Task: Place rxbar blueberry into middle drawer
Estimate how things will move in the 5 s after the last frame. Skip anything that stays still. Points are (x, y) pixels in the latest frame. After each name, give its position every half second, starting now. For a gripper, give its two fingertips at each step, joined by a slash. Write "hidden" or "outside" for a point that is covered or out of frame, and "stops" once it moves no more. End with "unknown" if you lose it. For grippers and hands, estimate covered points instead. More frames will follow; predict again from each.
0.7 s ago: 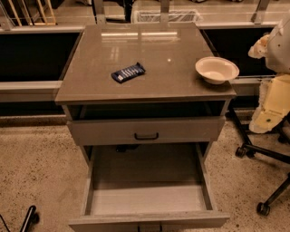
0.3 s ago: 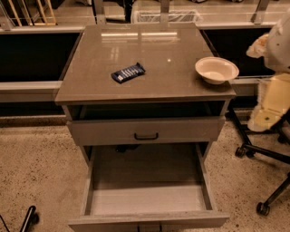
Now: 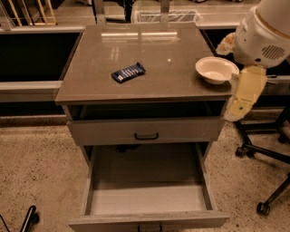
dark blue rxbar snack bar: (128, 73) (128, 73) (128, 73) (128, 73) (128, 73) (128, 73) (128, 73) (129, 74) (133, 77) (132, 76) (140, 75)
robot gripper with yellow fingers: (230, 118)/(218, 52) (194, 117)/(179, 59) (177, 113)/(159, 61) (168, 104)/(147, 57) (157, 85)/(130, 44) (149, 84)/(119, 48) (144, 85)/(117, 53) (141, 86)/(120, 59) (139, 82)/(126, 66) (136, 80)/(129, 69) (142, 79)/(137, 68)

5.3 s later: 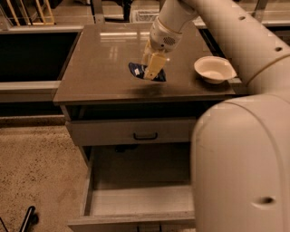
dark blue rxbar snack bar: (147, 72) (150, 74) (145, 85) (140, 99) (135, 124) (138, 138) (146, 147) (158, 153) (162, 155) (164, 159) (167, 162)
robot gripper with yellow fingers: (148, 78)/(144, 67) (150, 81)/(147, 69) (144, 93)/(142, 79) (139, 107)/(137, 93) (135, 131)/(133, 118) (138, 145)/(135, 132) (146, 154)/(143, 142) (156, 162)/(155, 149) (160, 164)/(159, 151) (161, 167)/(161, 152) (163, 169)/(164, 154)

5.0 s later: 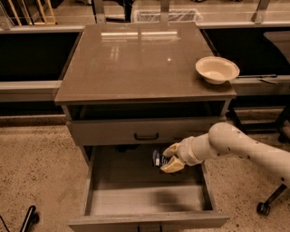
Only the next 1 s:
dark blue rxbar snack bar: (167, 162) (169, 171) (167, 180)
robot gripper with yellow fingers: (163, 169)/(164, 154) (166, 178)/(165, 163) (165, 187)/(163, 172)

